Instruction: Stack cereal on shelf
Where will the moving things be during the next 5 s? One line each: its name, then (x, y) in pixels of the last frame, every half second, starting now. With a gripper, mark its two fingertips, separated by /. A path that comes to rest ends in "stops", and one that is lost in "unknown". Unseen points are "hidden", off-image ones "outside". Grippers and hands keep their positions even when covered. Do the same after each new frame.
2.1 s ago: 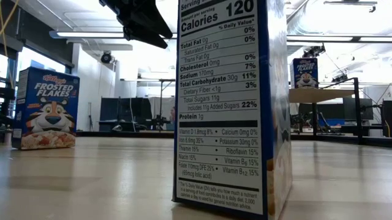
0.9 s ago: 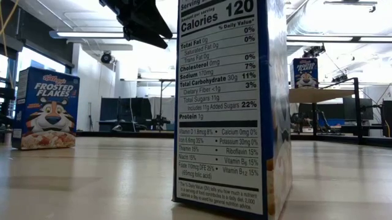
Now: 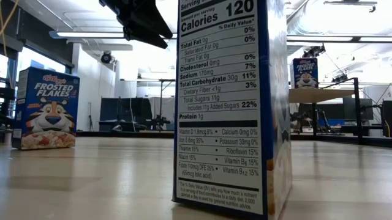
blue Frosted Flakes cereal box: (233, 87) (233, 87) (234, 86) (251, 56) (259, 25) (273, 10) (296, 25) (310, 39) (317, 48) (320, 54) (322, 60)
robot's right gripper: outside outside/(215, 25) (283, 22)/(225, 43) (276, 13)/(235, 33) outside/(253, 7) outside (305, 0)/(297, 9) (321, 28)/(318, 31) (324, 36)/(322, 36) (323, 45)/(321, 44) (321, 53)/(320, 52)

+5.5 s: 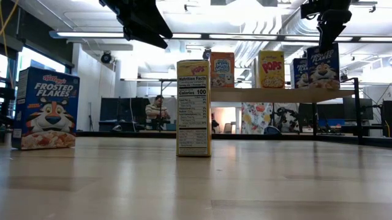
robot's right gripper: (321, 54)/(320, 53) (317, 51)/(317, 50) (316, 37)/(317, 38) (324, 33)/(330, 39) (332, 55)/(339, 57) (329, 58)/(336, 58) (325, 62)/(334, 62) (335, 52)/(346, 55) (334, 51)/(347, 52) (321, 56)/(335, 56) (322, 53)/(336, 52)

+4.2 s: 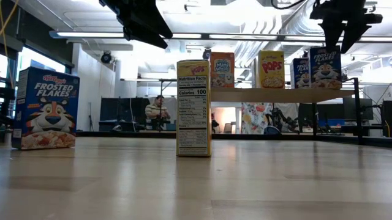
blue Frosted Flakes cereal box: (325, 67) (316, 68) (316, 68) (316, 68) (316, 68) (316, 68) (315, 69) stops
robot's right gripper: (329, 53)/(343, 53) (319, 58)/(333, 57) (320, 49)/(334, 51) (313, 53)/(326, 54) (312, 61)/(326, 60) (310, 67)/(323, 64) (308, 69)/(320, 66) (308, 71)/(320, 67) (307, 68)/(319, 65) (308, 54)/(319, 56) (329, 26)/(331, 38)

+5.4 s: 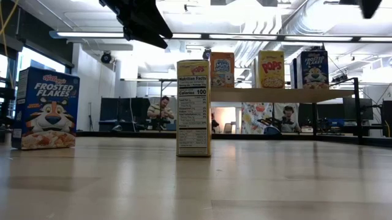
orange Mini-Wheats cereal box: hidden hidden hidden hidden hidden hidden hidden (268, 55) (254, 54) (235, 53) (231, 60)
robot's right gripper: outside/(368, 17) outside outside outside outside outside (387, 41)/(355, 54) (296, 38)/(287, 46) (256, 38)/(253, 42) (240, 42)/(238, 44) (234, 52)/(233, 53)

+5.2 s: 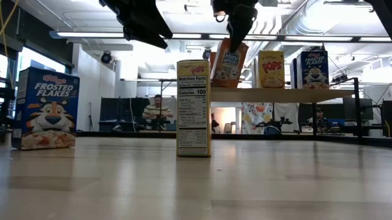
robot's right gripper: (233, 52)/(232, 53) (233, 58)/(231, 59) (232, 58)/(230, 59) (234, 47)/(232, 48) (239, 42)/(238, 44) (250, 44)/(250, 46) (245, 50)/(244, 52) (241, 49)/(241, 52) (251, 35)/(249, 40) (266, 4)/(265, 11) (279, 15)/(276, 23)

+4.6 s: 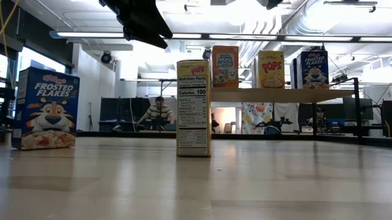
robot's left gripper: (167, 46)/(172, 37) (167, 46)/(172, 37) (167, 46)/(172, 37) (167, 46)/(172, 37) (167, 46)/(172, 37) (167, 46)/(172, 37) (167, 46)/(172, 37) (167, 46)/(172, 37) (167, 46)/(172, 37) (174, 39)/(178, 31) (178, 33)/(187, 17)
robot's right gripper: (270, 4)/(268, 11) (279, 19)/(276, 27) (290, 39)/(283, 51) (305, 42)/(294, 55) (320, 43)/(302, 55) (324, 63)/(306, 73) (319, 43)/(302, 52) (324, 45)/(307, 54) (324, 48)/(307, 59) stops

